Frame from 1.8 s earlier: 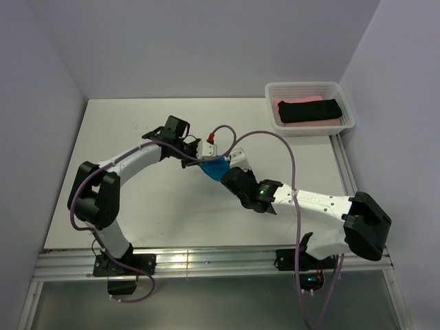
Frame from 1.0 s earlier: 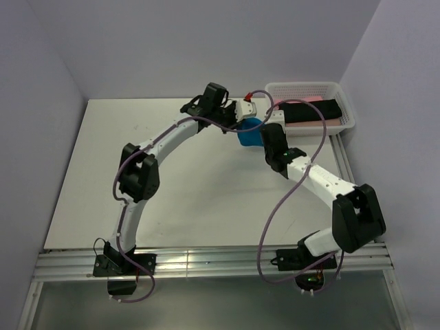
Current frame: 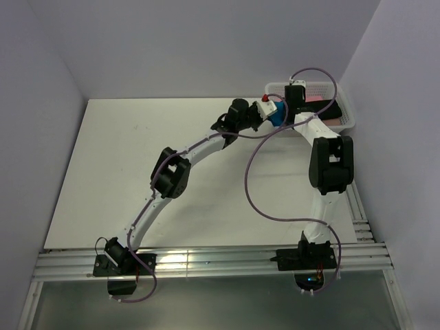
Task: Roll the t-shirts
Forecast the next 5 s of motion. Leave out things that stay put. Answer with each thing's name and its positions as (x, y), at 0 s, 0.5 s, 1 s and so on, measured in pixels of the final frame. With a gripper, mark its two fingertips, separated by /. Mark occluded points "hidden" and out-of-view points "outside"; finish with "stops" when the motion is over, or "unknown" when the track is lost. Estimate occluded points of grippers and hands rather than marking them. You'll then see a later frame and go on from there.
blue rolled t-shirt: (280, 113) (259, 117) (227, 121) (245, 120) (258, 118) (259, 118) (260, 117) (264, 105) (263, 116) (260, 125) (260, 128)
white plastic basket: (309, 108) (296, 113) (259, 124) stops
black rolled t-shirt: (309, 111) (297, 117) (261, 126) (261, 126) stops
pink rolled t-shirt: (307, 111) (295, 117) (259, 127) stops
robot's left gripper: (270, 115)/(270, 117) (247, 115)/(248, 117) (218, 107)/(219, 108) (233, 107)/(234, 108) (238, 113)/(239, 115) (237, 114)/(237, 116) (238, 111)/(238, 113) (239, 96)/(239, 98) (236, 114)/(236, 116) (235, 125)/(235, 127) (235, 128)/(235, 130)
robot's right gripper: (291, 117)/(295, 117) (265, 128)/(268, 128) (238, 132)/(242, 130) (268, 119)/(272, 117) (279, 117)/(281, 115) (277, 124)/(279, 121) (280, 120)/(281, 117) (283, 105)/(285, 102) (280, 123)/(282, 120) (280, 129)/(282, 126) (280, 133)/(283, 129)

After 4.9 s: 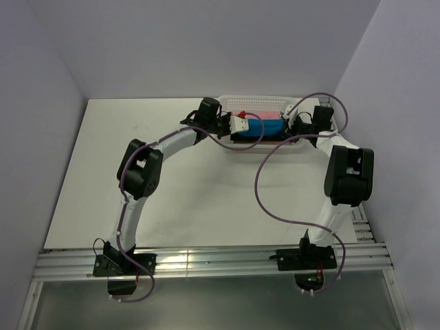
blue rolled t-shirt: (260, 128) (258, 130) (256, 132) (254, 134) (252, 136) (249, 137) stops
robot's left gripper: (235, 127)/(235, 129) (230, 128)/(230, 130) (230, 129)/(230, 133) (229, 129)/(229, 137) (229, 127)/(228, 141) (228, 128)/(227, 142) (228, 128)/(227, 142) (228, 128)/(227, 142) (228, 127)/(226, 142) (225, 124)/(224, 142) (219, 103)/(220, 126)
robot's right gripper: (280, 132)/(282, 129) (288, 135)/(293, 126) (300, 125)/(307, 116) (296, 119)/(306, 109) (288, 118)/(301, 106) (280, 113)/(284, 113) (240, 130)/(241, 130) (232, 131)/(232, 131) stops

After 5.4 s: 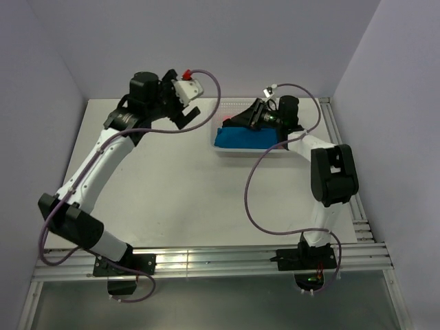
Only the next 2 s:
robot's left gripper: (180, 88)/(195, 112) (140, 121)/(162, 135) (132, 150)/(155, 157) (126, 159)/(150, 160) (124, 158)/(148, 159)
robot's right gripper: (232, 119)/(234, 121) (249, 134)/(259, 133) (267, 160)/(283, 161) (284, 166)/(302, 170) (286, 167)/(304, 173)

